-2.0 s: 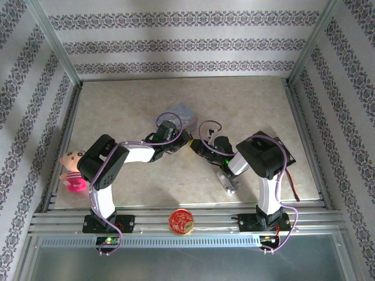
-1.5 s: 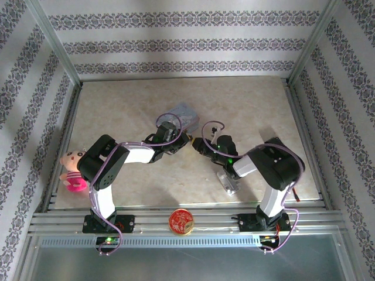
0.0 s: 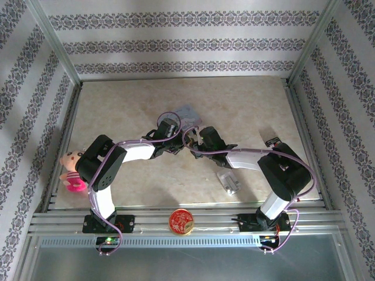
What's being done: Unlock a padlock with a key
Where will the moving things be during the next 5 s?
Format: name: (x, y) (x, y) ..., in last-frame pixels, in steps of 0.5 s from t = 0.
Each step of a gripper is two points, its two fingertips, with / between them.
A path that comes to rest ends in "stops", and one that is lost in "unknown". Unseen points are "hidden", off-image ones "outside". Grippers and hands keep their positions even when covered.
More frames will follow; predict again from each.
robot's left gripper: (189, 139)/(189, 139) (189, 139)/(189, 139) (189, 139)/(189, 139) (189, 139)/(189, 139) (189, 140)/(189, 139) (183, 143)/(188, 135) (167, 138)/(180, 124) (152, 133)/(168, 121) (152, 132)/(169, 121) (152, 134)/(170, 124) (153, 134)/(170, 124)

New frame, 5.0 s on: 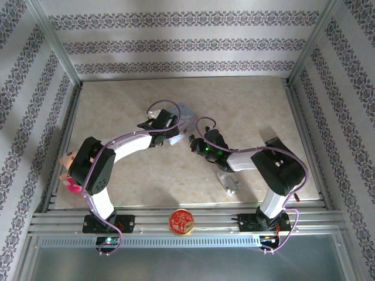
light blue tin box: (176, 123) (176, 123) (175, 123) (174, 123) (174, 122) (173, 122) (173, 122) (173, 121) (172, 120) (173, 118) (178, 114)
small black padlock: (192, 138) (190, 136) (190, 135) (190, 133) (190, 132) (191, 132) (193, 132) (195, 133) (200, 134) (208, 139) hidden
small silver key: (193, 142) (192, 141) (192, 139) (191, 138) (191, 136) (192, 136) (193, 137) (195, 138) (201, 139) hidden hidden
robot's left gripper: (153, 134)/(170, 124) (153, 134)/(170, 124) (153, 134)/(170, 124) (153, 134)/(170, 124) (154, 134)/(170, 125) (154, 134)/(170, 124) (155, 134)/(170, 125) (155, 131)/(166, 123) (146, 128)/(161, 118) (149, 125)/(161, 114) (156, 113)/(167, 104)
robot's right gripper: (192, 142)/(192, 142) (190, 141)/(190, 141) (190, 139)/(190, 139) (189, 138)/(189, 138) (189, 136)/(189, 136) (188, 134)/(188, 134) (188, 134)/(188, 134) (194, 137)/(194, 137) (199, 139)/(199, 139) (208, 143)/(208, 143) (213, 145)/(213, 145)

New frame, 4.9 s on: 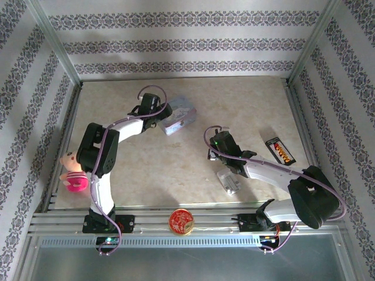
light blue tin box: (176, 115) (183, 112) stops
robot's left gripper: (154, 115)/(165, 106) (163, 103)/(174, 93) (157, 102)/(169, 90) (141, 108)/(154, 96) (129, 115)/(143, 101) (122, 119)/(136, 104) (111, 132)/(128, 119) (105, 144)/(124, 134) (106, 137)/(126, 131) (107, 132)/(127, 128) (115, 130)/(133, 129)
robot's right gripper: (212, 145)/(212, 145) (215, 145)/(215, 145) (214, 149)/(214, 149) (211, 153)/(211, 153) (204, 157)/(208, 155) (198, 158)/(207, 153) (201, 147)/(221, 141) (232, 136)/(254, 139) (246, 132)/(267, 137) (250, 137)/(272, 139) (253, 132)/(275, 135)

